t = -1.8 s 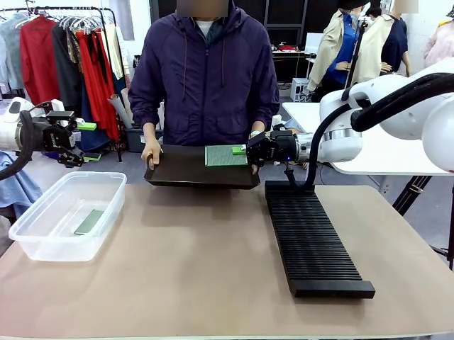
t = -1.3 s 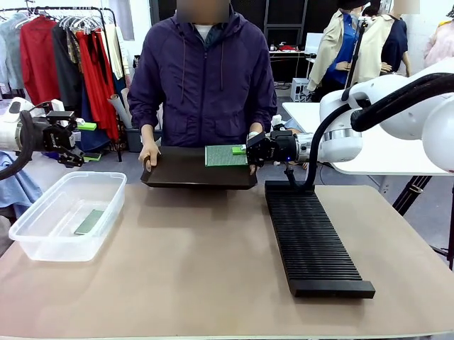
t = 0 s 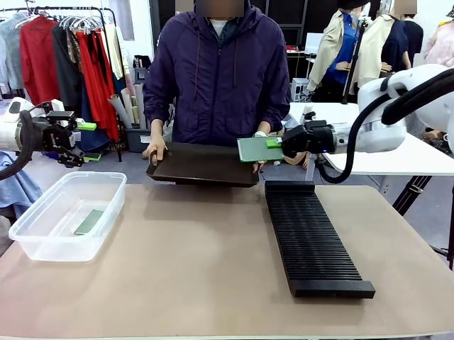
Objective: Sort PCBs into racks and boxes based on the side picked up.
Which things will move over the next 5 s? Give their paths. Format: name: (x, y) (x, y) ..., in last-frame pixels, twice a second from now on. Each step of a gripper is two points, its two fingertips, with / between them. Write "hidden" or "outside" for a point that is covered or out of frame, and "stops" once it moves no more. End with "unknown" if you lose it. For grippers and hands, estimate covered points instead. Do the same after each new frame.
green circuit board: (260, 149) (280, 155) (294, 161) (302, 167) (301, 174) (300, 181) (300, 187) (300, 190) stops
robot's right gripper: (267, 144)/(267, 143) (288, 150)/(288, 149) (306, 157)/(306, 157) (310, 160)/(310, 161) (309, 170)/(309, 170) (307, 177)/(307, 177) (307, 183)/(308, 183) (307, 187)/(308, 187) stops

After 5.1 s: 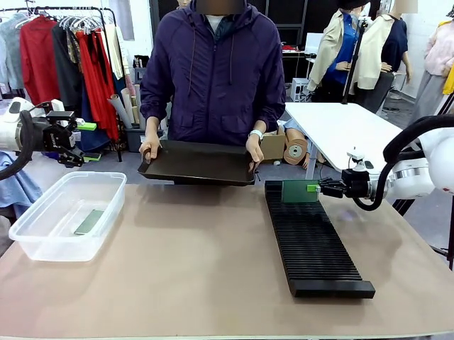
robot's right gripper: (307, 187)/(308, 188) (306, 189)/(306, 189) (306, 189)/(306, 189) (306, 191)/(307, 191) (307, 194)/(307, 194) (307, 194)/(307, 195) (307, 197)/(307, 197) (307, 197)/(307, 198) (307, 193)/(311, 200) (309, 189)/(317, 200) (309, 190)/(317, 201)

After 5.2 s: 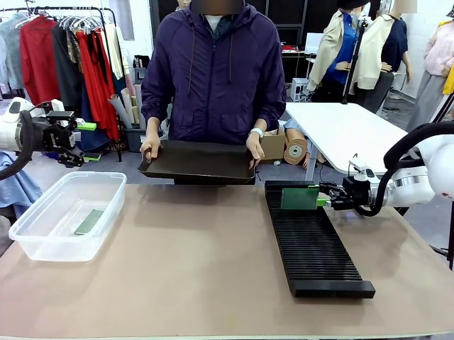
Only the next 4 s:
robot's right gripper: (309, 190)/(317, 201) (309, 190)/(317, 201) (309, 190)/(317, 201) (311, 179)/(320, 189) (310, 167)/(323, 170) (312, 160)/(327, 143) (316, 161)/(328, 133) (321, 166)/(331, 134) (321, 166)/(331, 135)

